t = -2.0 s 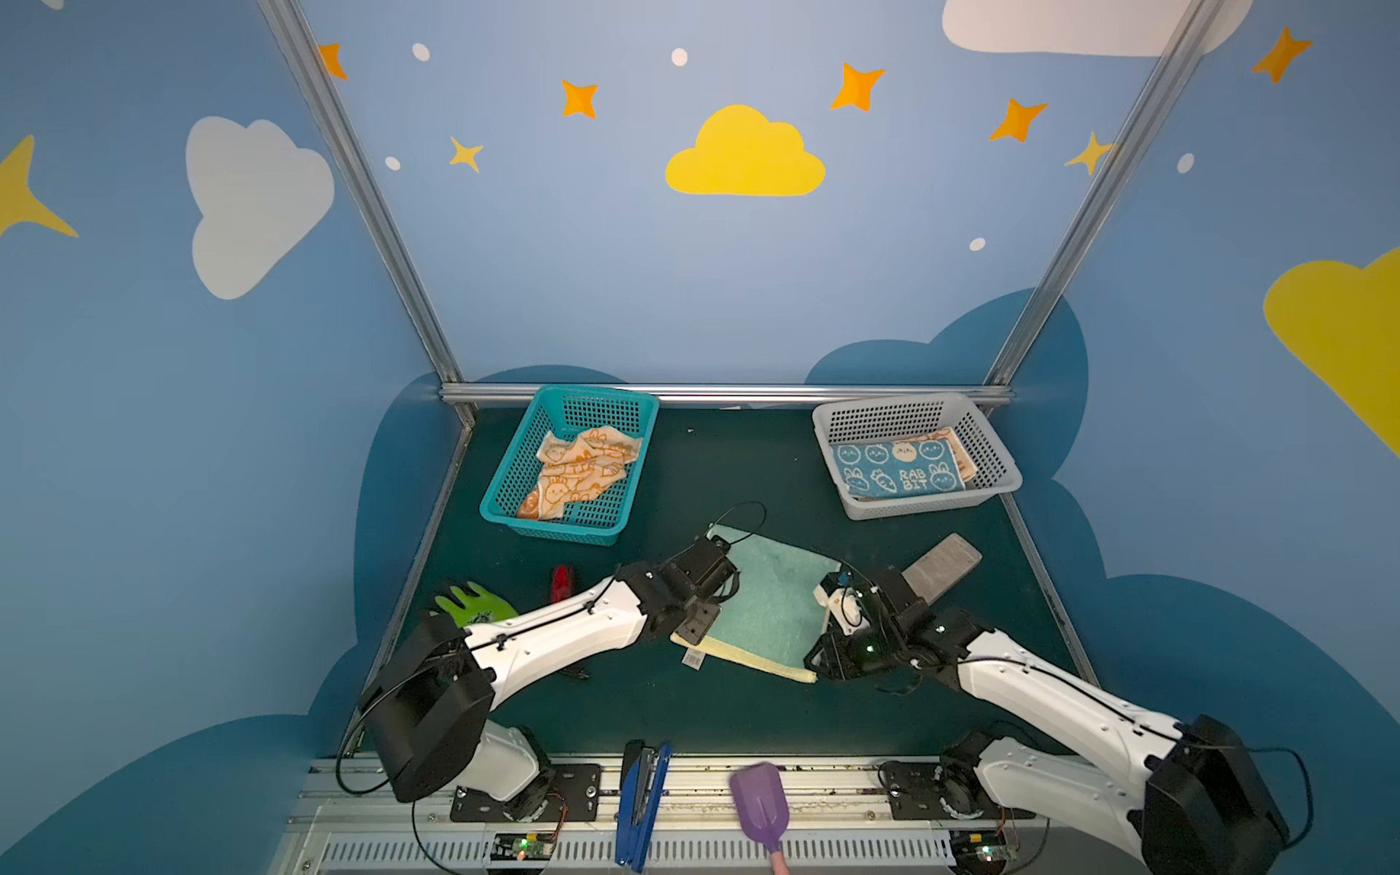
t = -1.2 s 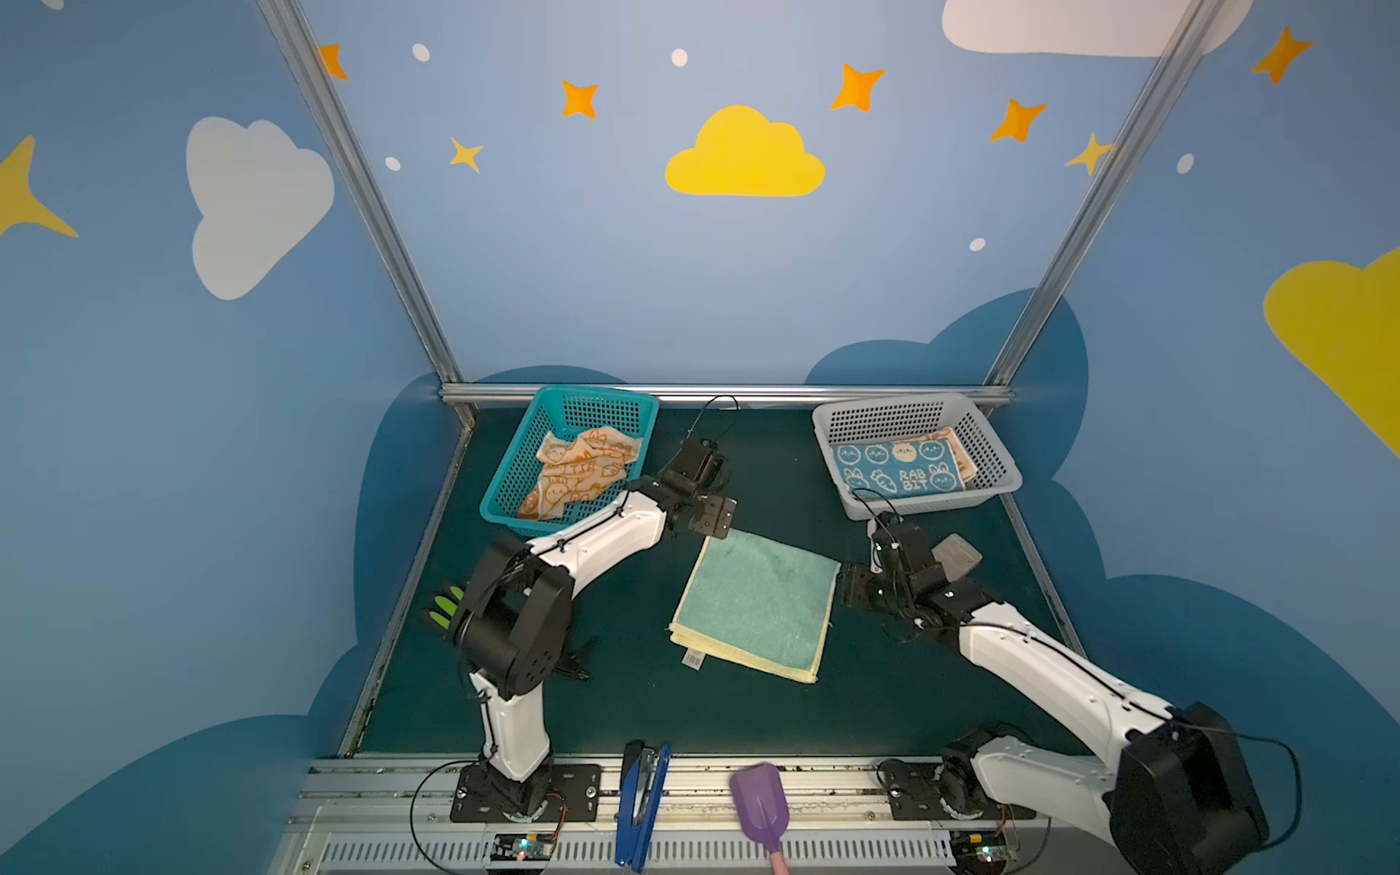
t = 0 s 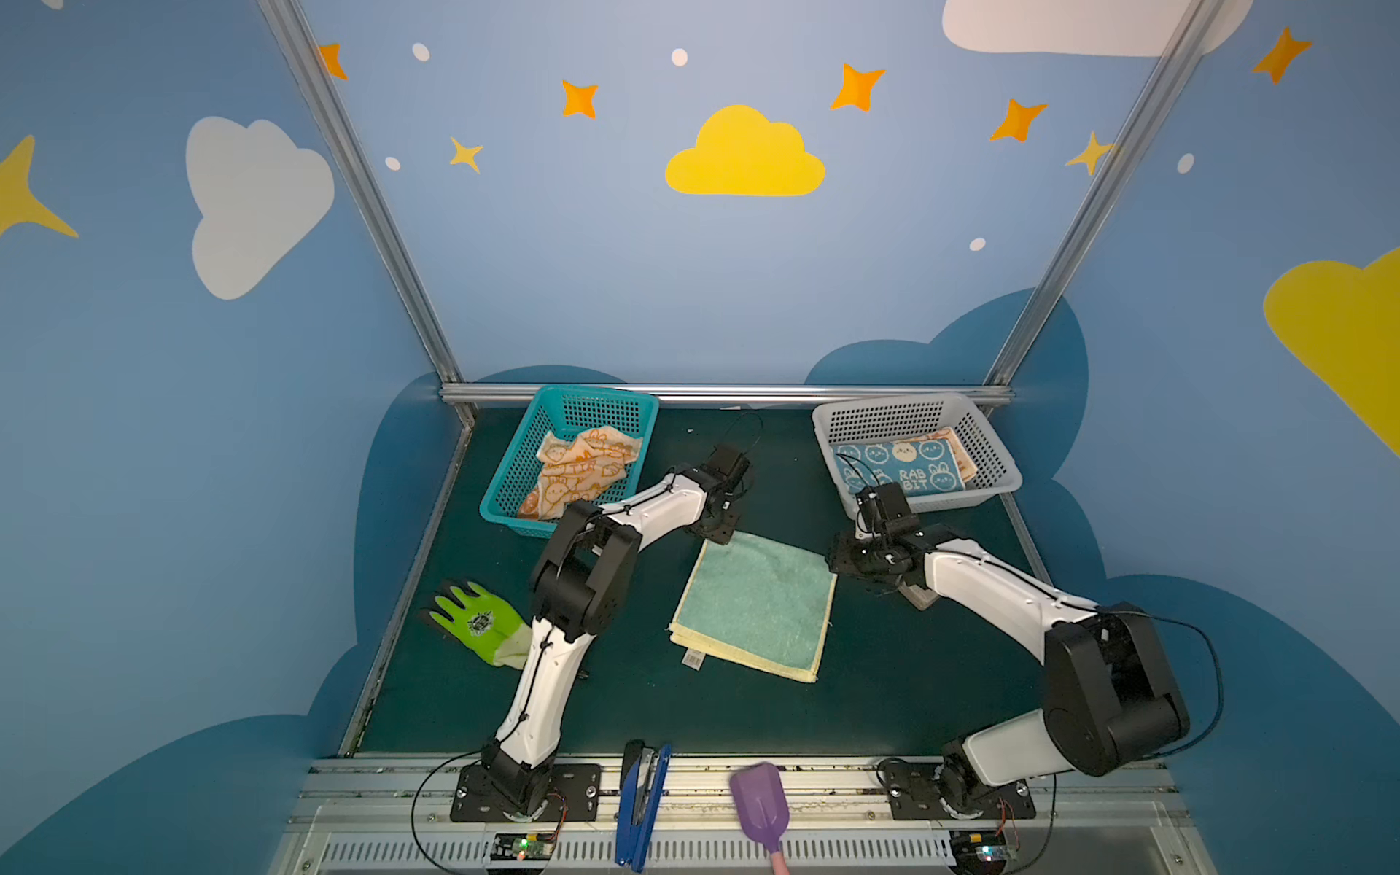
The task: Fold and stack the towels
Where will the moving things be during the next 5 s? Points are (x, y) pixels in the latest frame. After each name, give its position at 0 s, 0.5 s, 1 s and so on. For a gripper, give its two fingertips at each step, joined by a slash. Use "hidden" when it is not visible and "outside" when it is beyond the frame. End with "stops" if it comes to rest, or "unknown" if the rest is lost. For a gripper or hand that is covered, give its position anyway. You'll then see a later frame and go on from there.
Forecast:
green and yellow towel: (757, 604) (750, 599) (742, 593) (742, 593) (741, 590) (740, 584) (740, 577) (739, 583) (739, 594) (739, 604) (741, 608)
robot's left gripper: (704, 522)/(721, 531) (709, 528)/(709, 528) (689, 532)/(689, 532) (685, 532)/(687, 533) (682, 532)/(688, 534) (687, 532)/(687, 532) (680, 513)/(680, 513) (677, 527)/(677, 527) (681, 557)/(682, 557) (683, 583)/(683, 583) (674, 602)/(686, 607)
robot's right gripper: (830, 555)/(856, 561) (810, 544)/(835, 541) (780, 515)/(795, 498) (795, 543)/(806, 528) (796, 539)/(802, 531) (797, 541)/(797, 541) (800, 515)/(800, 515) (805, 537)/(806, 536) (810, 571)/(810, 571) (810, 608)/(811, 608) (809, 622)/(811, 620)

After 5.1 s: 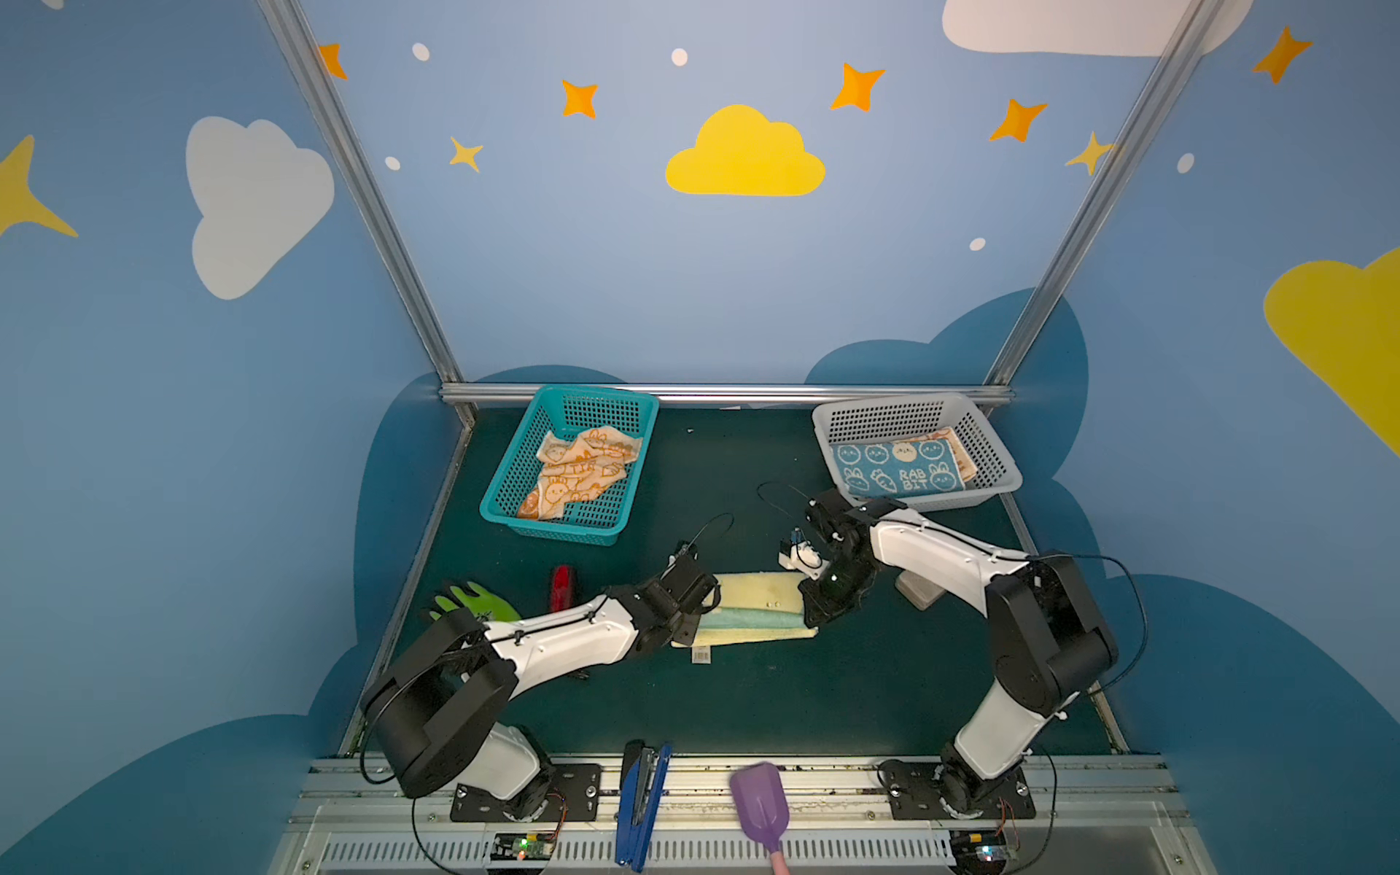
green and yellow towel: (742, 608) (744, 608) (744, 608) (746, 608) (744, 604) (748, 590) (755, 569) (798, 503) (849, 464) (873, 461) (897, 457)
robot's left gripper: (671, 605)/(687, 611) (653, 602)/(689, 617) (671, 587)/(704, 600) (669, 617)/(697, 628) (674, 613)/(702, 624) (667, 606)/(712, 623) (668, 591)/(718, 610) (666, 584)/(716, 603) stops
robot's right gripper: (808, 625)/(812, 622) (806, 618)/(826, 611) (796, 595)/(831, 595) (796, 610)/(824, 615) (774, 597)/(786, 600) (779, 584)/(779, 584) (788, 543)/(789, 543) (821, 472)/(821, 472) (877, 437)/(877, 437) (919, 432)/(919, 432) (933, 438)/(934, 438)

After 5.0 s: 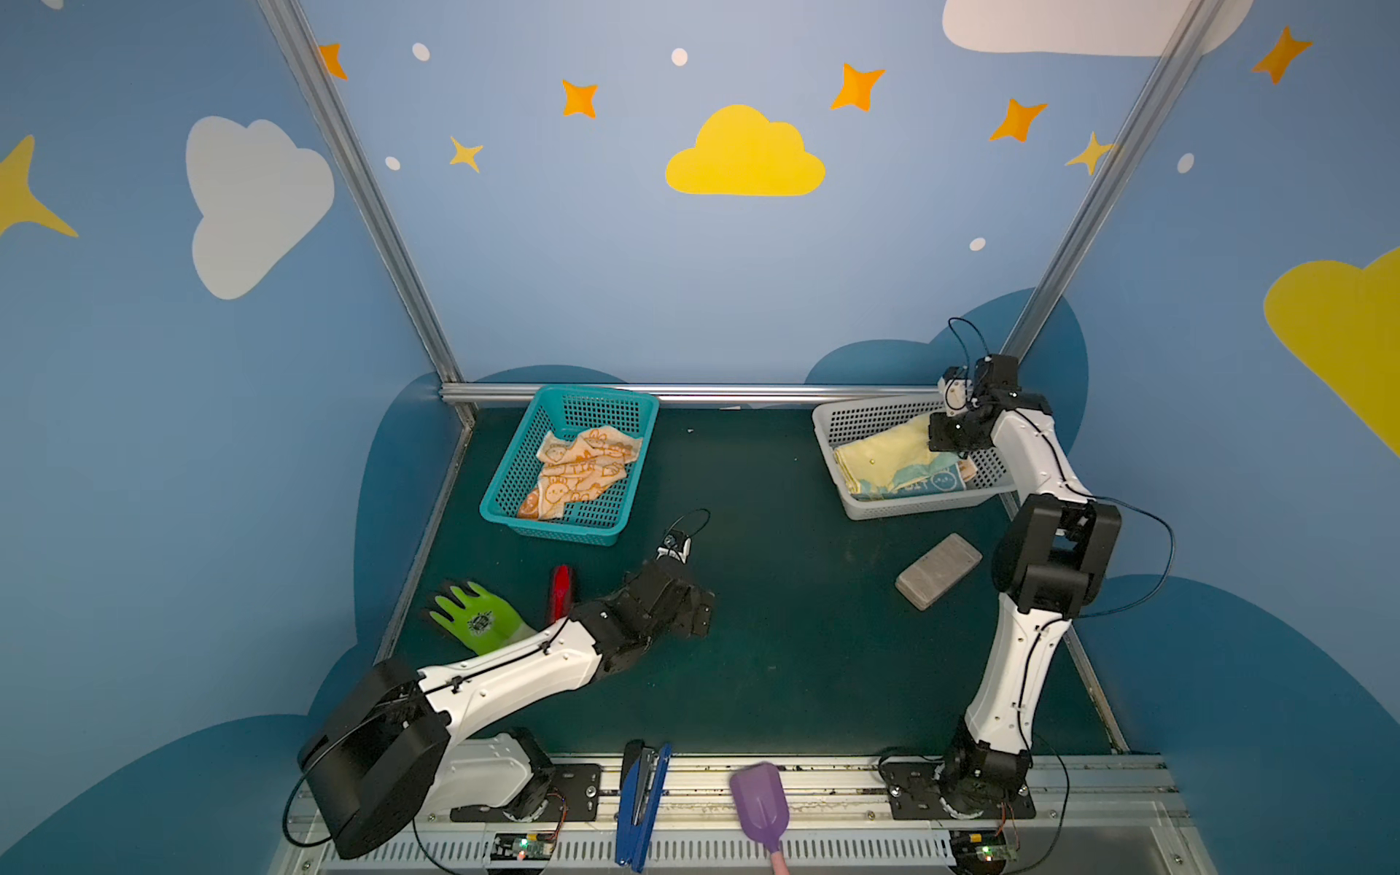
orange bunny-print towel: (577, 470) (577, 470) (577, 470) (577, 470) (577, 470) (577, 470) (580, 472) (584, 473) (612, 470) (702, 492) (745, 552)
robot's left gripper: (659, 579)/(710, 598) (662, 576)/(713, 595) (661, 577)/(712, 596) (661, 522)/(715, 536) (582, 471)/(637, 469) (558, 460)/(605, 450) (572, 478)/(610, 470) (591, 471)/(592, 471) (641, 425)/(642, 425) (729, 459)/(731, 461) (746, 508)/(750, 510)
robot's right gripper: (935, 438)/(935, 438) (930, 448)/(949, 449) (932, 443)/(974, 448) (855, 452)/(897, 448) (770, 490)/(811, 468) (774, 508)/(820, 492) (761, 545)/(805, 527) (765, 554)/(808, 536) (783, 539)/(829, 529) (822, 540)/(870, 536) (831, 548)/(879, 540)

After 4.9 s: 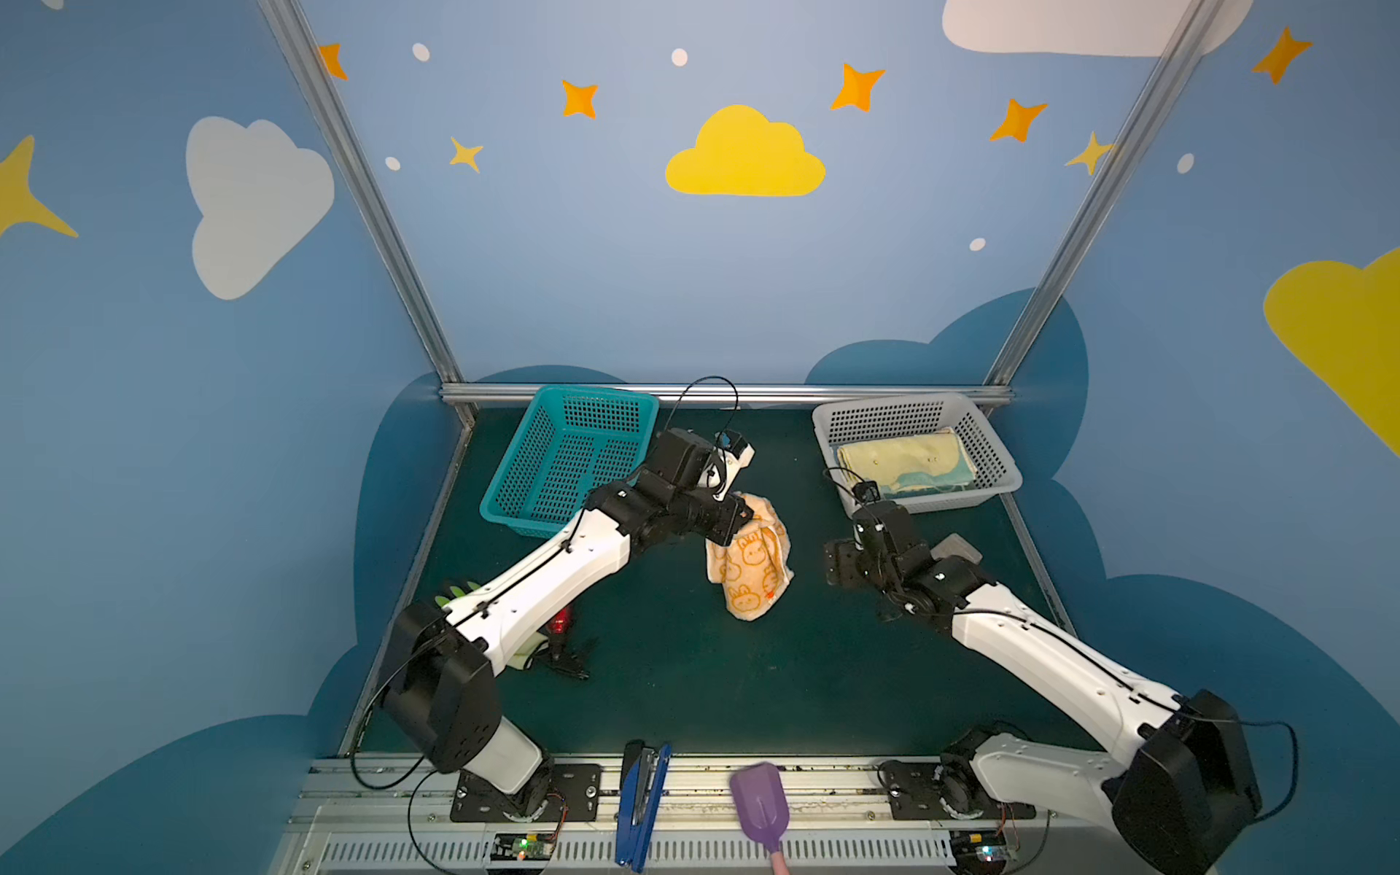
robot's left gripper: (748, 509)/(752, 512) (726, 487)/(736, 490) (703, 522)/(732, 530) (692, 499)/(737, 526) (738, 516)/(762, 557) (747, 529)/(762, 560) (751, 533)/(755, 542) (754, 521)/(755, 521) (761, 481)/(761, 481) stops
robot's right gripper: (830, 548)/(879, 541) (825, 553)/(872, 542) (802, 556)/(840, 543) (799, 535)/(838, 525) (852, 538)/(894, 536) (867, 553)/(910, 553) (868, 551)/(911, 552) (858, 546)/(900, 545) (807, 531)/(842, 518) (784, 544)/(815, 527) (774, 559)/(802, 544)

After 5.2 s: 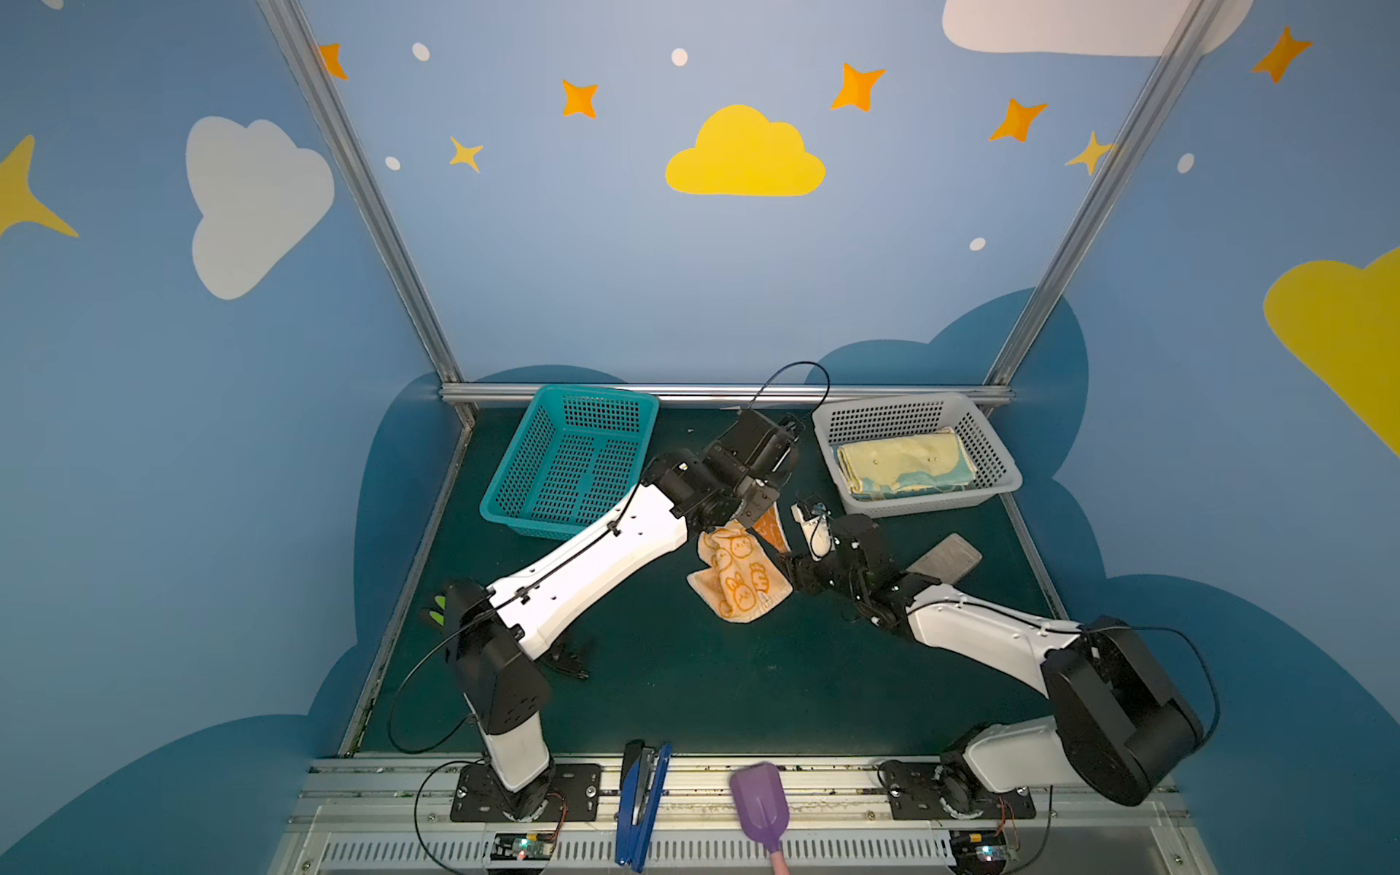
orange bunny-print towel: (742, 562) (743, 560) (760, 549) (772, 524) (773, 525) (776, 545) (781, 567) (785, 584) (782, 579) (779, 538) (781, 492)
robot's left gripper: (748, 475)/(748, 475) (739, 475)/(740, 475) (725, 468)/(725, 468) (718, 438)/(718, 438) (717, 444)/(718, 444) (729, 555)/(729, 556) (741, 592)/(755, 606) (747, 597)/(755, 606) (742, 588)/(742, 588) (722, 436)/(722, 436) (704, 409)/(704, 409)
robot's right gripper: (779, 556)/(807, 542) (790, 550)/(790, 550) (823, 514)/(823, 514) (867, 455)/(868, 454) (855, 438)/(855, 437) (830, 522)/(830, 522) (829, 531)/(830, 531) (831, 530)/(831, 530) (832, 519)/(832, 519) (846, 447)/(847, 447) (866, 406)/(867, 406)

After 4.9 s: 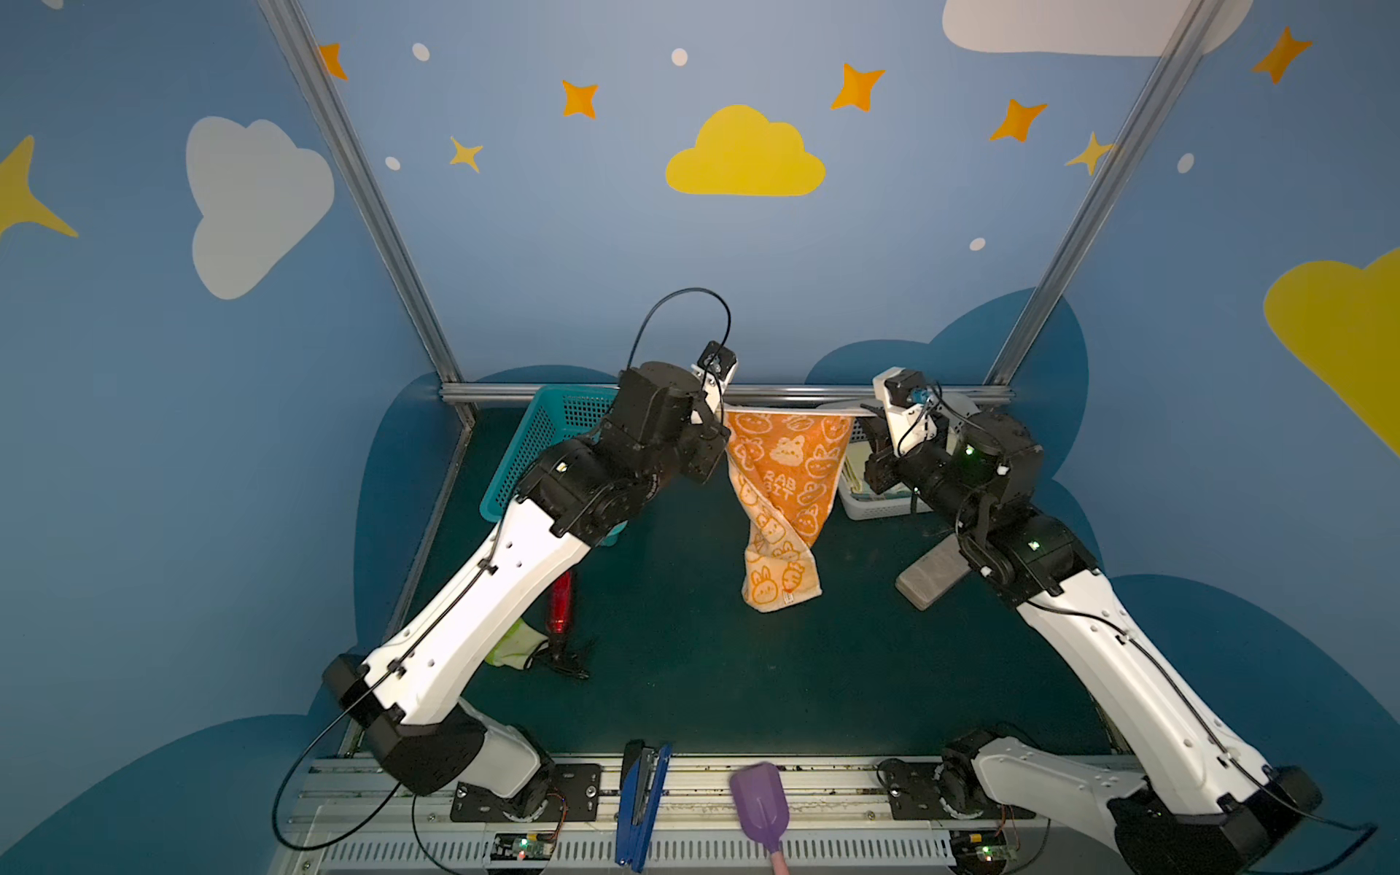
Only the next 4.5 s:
orange bunny-print towel: (783, 492) (770, 492) (780, 530) (755, 558) (744, 556) (745, 551) (746, 560) (746, 580) (746, 589) (746, 592)
robot's left gripper: (707, 411)/(707, 411) (705, 417)/(705, 417) (694, 456)/(695, 456) (682, 461)/(682, 461) (673, 432)/(673, 432) (686, 431)/(686, 431) (686, 465)/(687, 465) (696, 508)/(697, 508) (697, 544)/(697, 544) (695, 570)/(695, 570)
robot's right gripper: (862, 411)/(862, 411) (878, 399)/(878, 399) (883, 438)/(884, 438) (863, 442)/(863, 442) (821, 432)/(822, 432) (810, 441)/(810, 441) (812, 463)/(813, 463) (821, 529)/(821, 529) (827, 568)/(828, 568) (824, 592)/(824, 592)

